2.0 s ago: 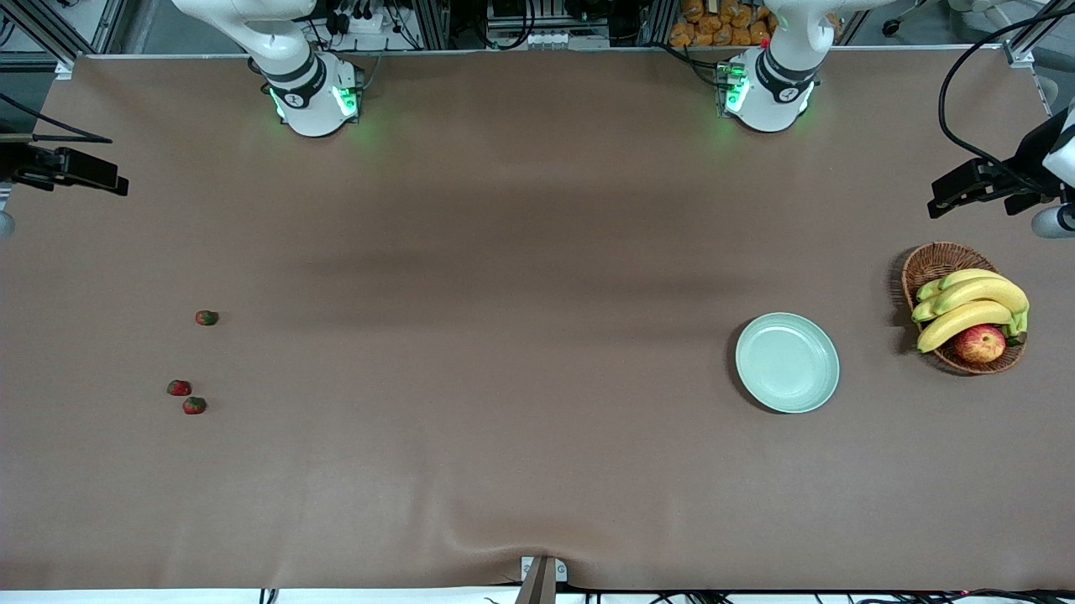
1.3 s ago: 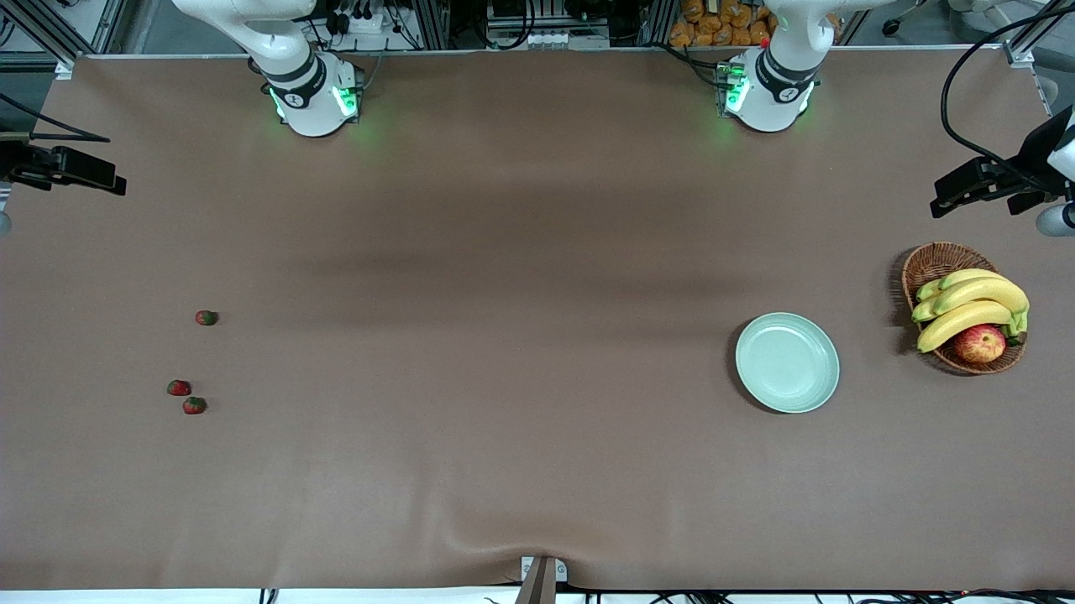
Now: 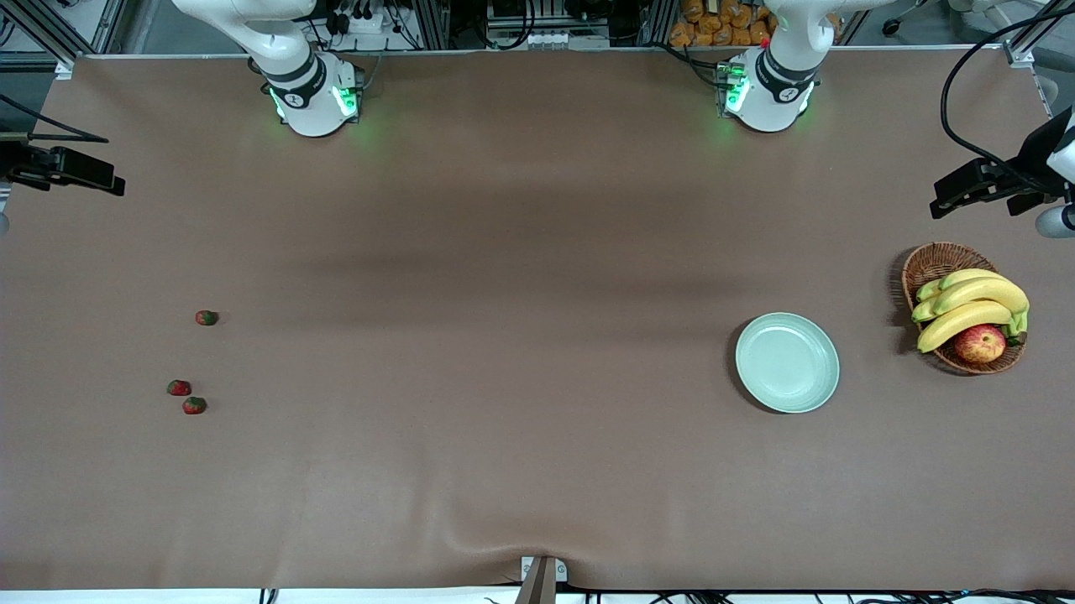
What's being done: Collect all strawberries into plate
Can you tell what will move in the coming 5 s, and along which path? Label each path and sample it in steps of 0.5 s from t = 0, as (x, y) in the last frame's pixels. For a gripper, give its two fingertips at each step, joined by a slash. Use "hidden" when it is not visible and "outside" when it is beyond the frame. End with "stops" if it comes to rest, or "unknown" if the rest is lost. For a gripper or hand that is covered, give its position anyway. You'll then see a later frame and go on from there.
robot's right gripper: (54, 183)/(121, 187) (52, 190)/(119, 195) (75, 314)/(137, 309) (121, 402)/(174, 383) (161, 410)/(205, 389) (175, 415)/(218, 394) (185, 413)/(217, 396) (188, 412)/(207, 401) (190, 411)/(203, 403) (234, 425)/(248, 417) (385, 378)/(399, 373)

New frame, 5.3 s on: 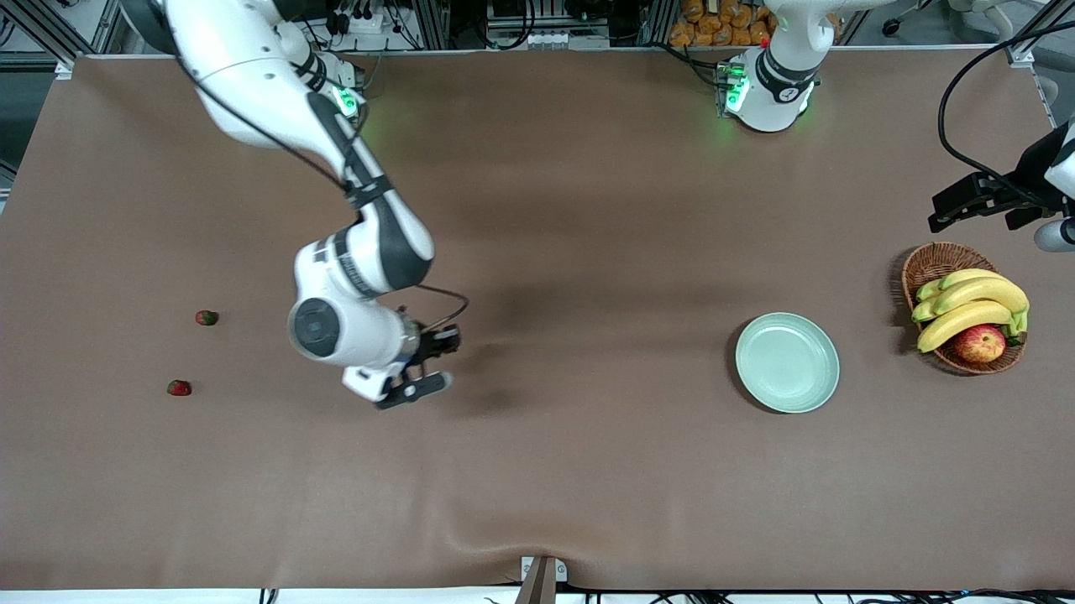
robot's left gripper: (934, 227)/(1006, 223) (934, 227)/(1006, 223) (934, 227)/(1006, 223) (935, 227)/(1006, 223) (935, 227)/(1006, 223) (928, 226)/(1000, 224) (783, 257)/(848, 259) (564, 304)/(614, 322) (483, 317)/(519, 344) (479, 315)/(510, 341) (487, 325)/(504, 340)
robot's right gripper: (441, 350)/(455, 345) (489, 333)/(503, 327) (495, 331)/(516, 323) (428, 363)/(470, 353) (260, 388)/(305, 388) (167, 411)/(214, 394) (162, 412)/(204, 390) (158, 412)/(198, 389) (166, 400)/(191, 384) (176, 394)/(189, 385) (203, 425)/(217, 415)

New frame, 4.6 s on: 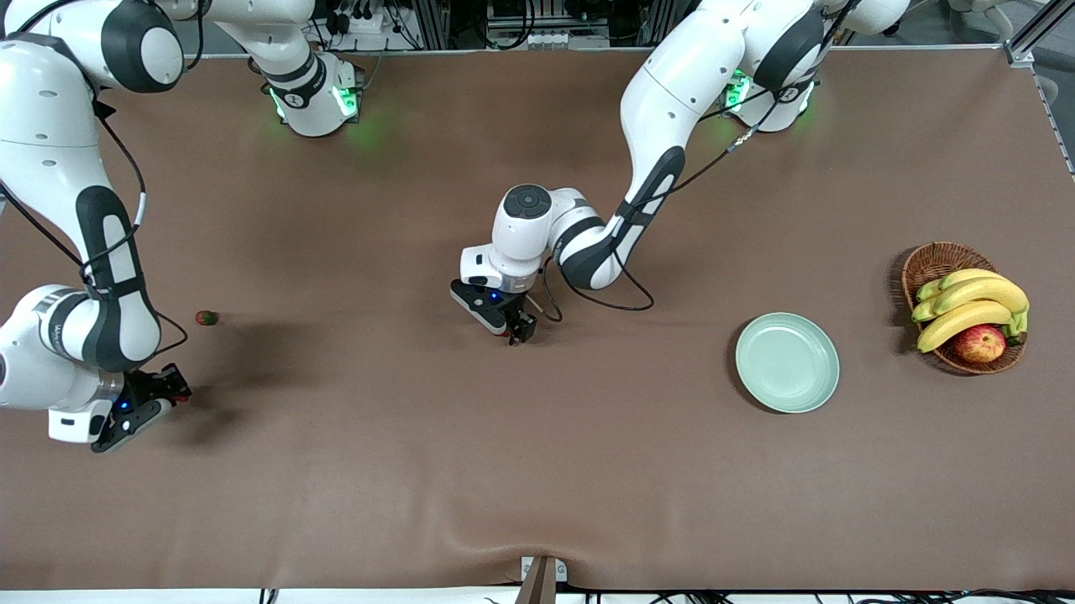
robot's left gripper: (481, 317)/(510, 342) (489, 328)/(500, 338) (546, 339)/(560, 347) (714, 344)/(731, 348) (810, 347)/(827, 350) (771, 347)/(813, 356) (628, 339)/(675, 358) (509, 327)/(550, 342) (485, 326)/(514, 339) (488, 334)/(514, 345) (492, 340)/(508, 347)
robot's right gripper: (175, 400)/(187, 391) (234, 422)/(247, 412) (323, 402)/(336, 394) (448, 355)/(462, 350) (493, 333)/(507, 328) (482, 346)/(512, 336) (381, 370)/(426, 365) (237, 362)/(280, 352) (178, 337)/(218, 322) (170, 330)/(211, 314) (182, 321)/(219, 307)

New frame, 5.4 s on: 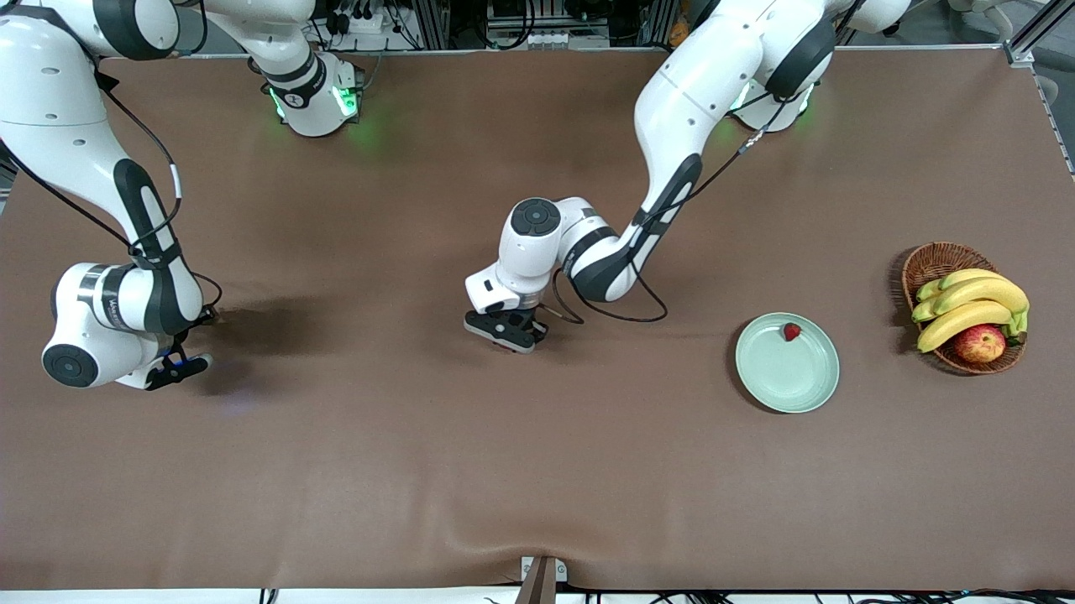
robot's left gripper: (496, 342)/(512, 349) (597, 351)/(616, 354) (749, 360)/(769, 363) (783, 358)/(810, 364) (734, 357)/(783, 371) (607, 330)/(654, 341) (508, 320)/(554, 329) (454, 317)/(494, 324) (458, 330)/(487, 337) (462, 335)/(488, 341) (468, 342)/(484, 346)
robot's right gripper: (193, 317)/(212, 309) (195, 320)/(209, 315) (246, 359)/(261, 354) (390, 331)/(404, 329) (463, 317)/(477, 315) (452, 329)/(481, 325) (331, 364)/(375, 362) (165, 324)/(222, 322) (51, 289)/(115, 282) (6, 206)/(77, 198) (26, 190)/(95, 183)

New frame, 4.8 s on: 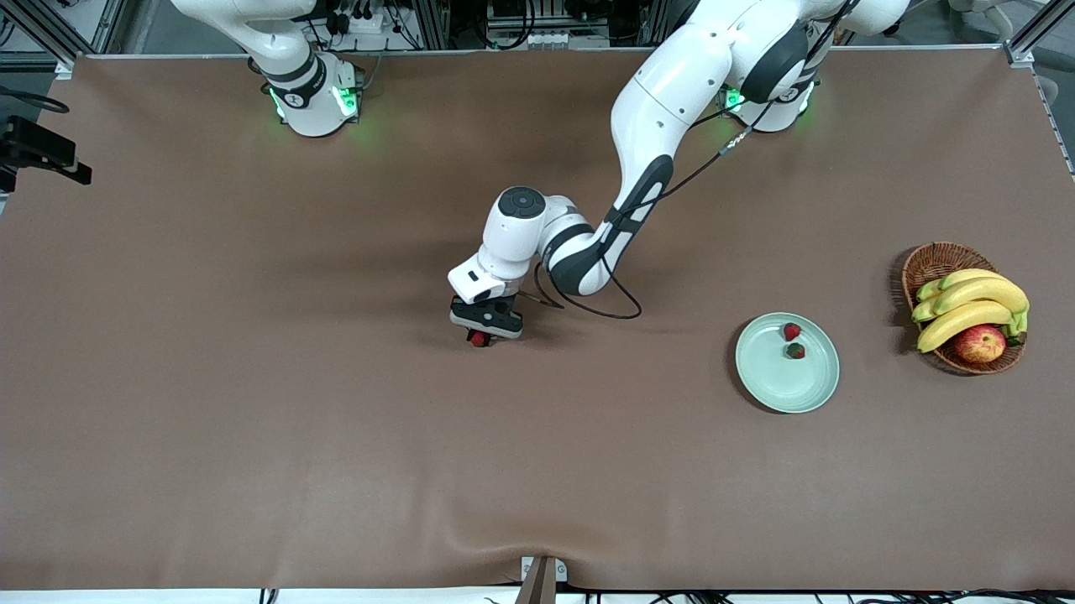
strawberry: (479, 339) (522, 347) (650, 346) hidden hidden (769, 361) stops
robot's left gripper: (467, 338)/(482, 342) (496, 352)/(513, 355) (656, 348)/(674, 347) (768, 349)/(785, 349) (765, 355)/(809, 355) (775, 340)/(834, 336) (809, 318)/(875, 309) (858, 269)/(931, 256) (865, 218)/(937, 207) (907, 194)/(977, 184) (901, 186)/(972, 178)
robot's right gripper: (19, 185)/(88, 178) (24, 192)/(93, 186) (32, 207)/(101, 203) (33, 208)/(102, 205) (41, 223)/(109, 219) stops

